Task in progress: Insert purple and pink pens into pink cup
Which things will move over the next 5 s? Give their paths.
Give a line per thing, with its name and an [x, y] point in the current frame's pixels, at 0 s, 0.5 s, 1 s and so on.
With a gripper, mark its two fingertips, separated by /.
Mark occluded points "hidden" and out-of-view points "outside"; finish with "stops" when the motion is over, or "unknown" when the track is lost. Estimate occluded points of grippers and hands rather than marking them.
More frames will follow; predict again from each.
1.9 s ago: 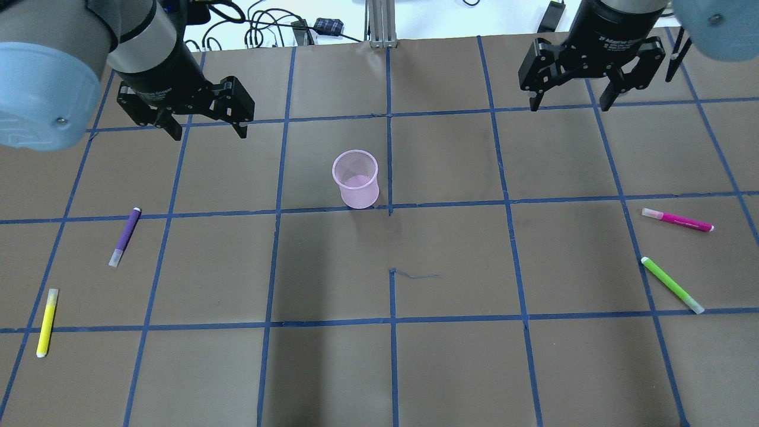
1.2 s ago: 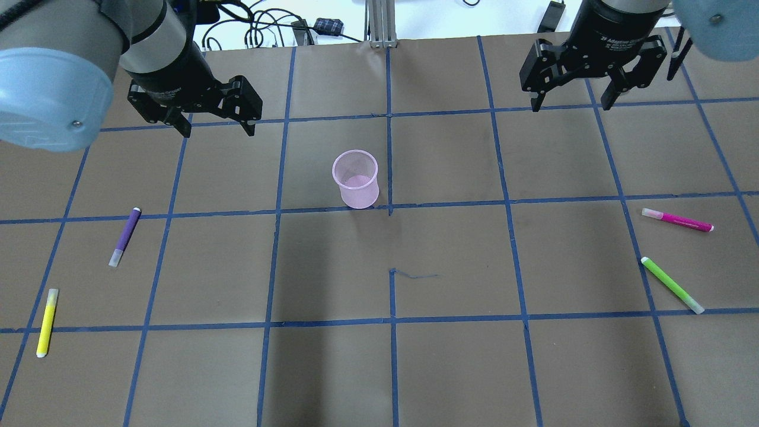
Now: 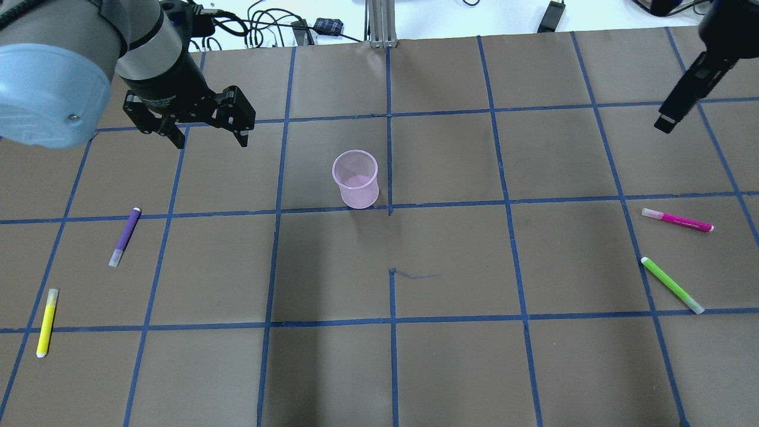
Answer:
pink pen: [677, 221] [677, 221] [677, 221] [677, 221] [677, 221] [677, 221] [677, 221] [678, 220] [682, 214] [659, 183] [581, 158]
robot's left gripper: [185, 144]/[243, 142] [153, 148]/[209, 149] [157, 161]/[209, 165] [168, 168]/[215, 178] [160, 175]/[206, 183] [135, 189]/[176, 197] [113, 205]/[150, 212] [111, 213]/[148, 221] [115, 214]/[150, 222] [119, 212]/[151, 220] [126, 214]/[146, 219]
robot's right gripper: [663, 129]/[697, 95] [714, 168]/[727, 130] [704, 188]/[701, 150] [684, 202]/[672, 163] [689, 219]/[675, 180] [700, 231]/[688, 193] [692, 238]/[684, 203] [685, 228]/[681, 213] [687, 219]/[686, 212] [671, 187]/[671, 179] [588, 163]/[587, 156]

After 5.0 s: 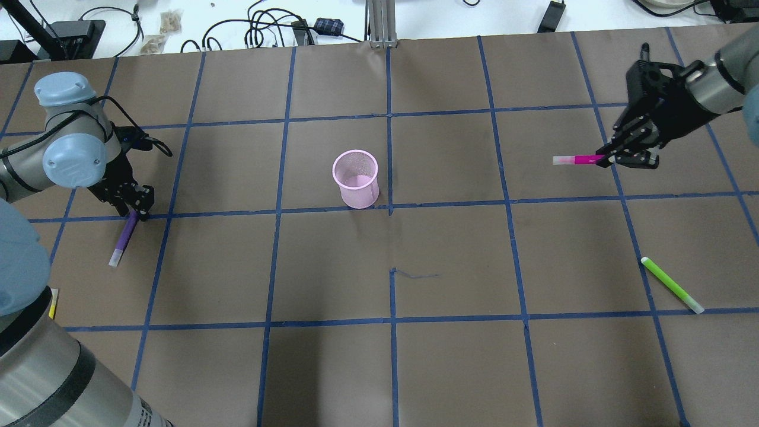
purple pen: [125, 237] [120, 234] [116, 228] [117, 212] [126, 193] [134, 179] [150, 161] [187, 145] [244, 137] [300, 130] [335, 131]
pink pen: [589, 159] [494, 150] [411, 145] [376, 160] [372, 161] [364, 170] [359, 176] stops
robot's left gripper: [125, 214]/[147, 219] [133, 216]/[140, 217] [127, 204]/[134, 206] [125, 184]/[132, 185] [130, 165]/[137, 166] [137, 149]/[145, 149] [143, 133]/[150, 134] [192, 100]/[200, 99] [258, 80]/[265, 77] [298, 96]/[306, 93] [319, 102]/[326, 99]
robot's right gripper: [597, 164]/[596, 157] [487, 155]/[487, 147] [414, 147]/[414, 139] [378, 162]/[378, 154] [375, 163]/[375, 156] [373, 164]/[373, 156] [376, 166]/[375, 132] [427, 127]/[432, 81] [489, 128]/[501, 78] [489, 135]/[520, 89] [485, 122]/[542, 102]

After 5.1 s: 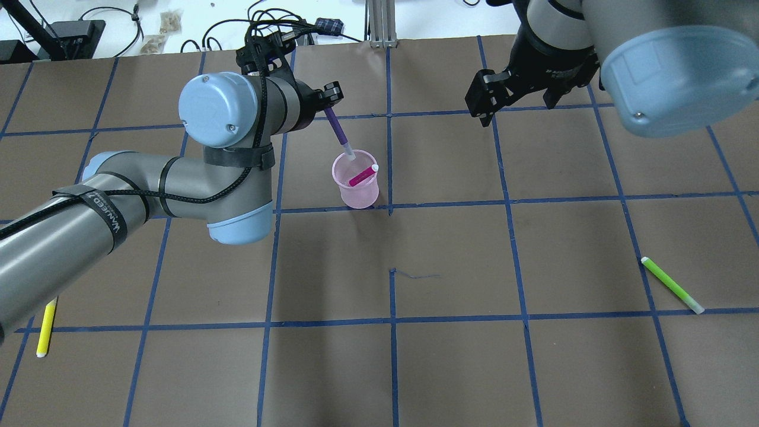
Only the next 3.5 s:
purple pen: [339, 132] [343, 142] [336, 152] [340, 156] [353, 172] stops
robot's left gripper: [322, 104]/[330, 101] [327, 115]/[335, 112] [321, 127]/[328, 124] [324, 130]/[332, 127] [326, 136]/[340, 130] [294, 128]/[333, 111] [210, 131]/[256, 120] [167, 144]/[223, 143]
robot's right gripper: [485, 120]/[544, 104] [484, 117]/[545, 106] [483, 116]/[544, 105] [485, 114]/[548, 103] [486, 115]/[549, 105] [464, 118]/[524, 110] [471, 107]/[531, 100] [516, 110]/[583, 111]

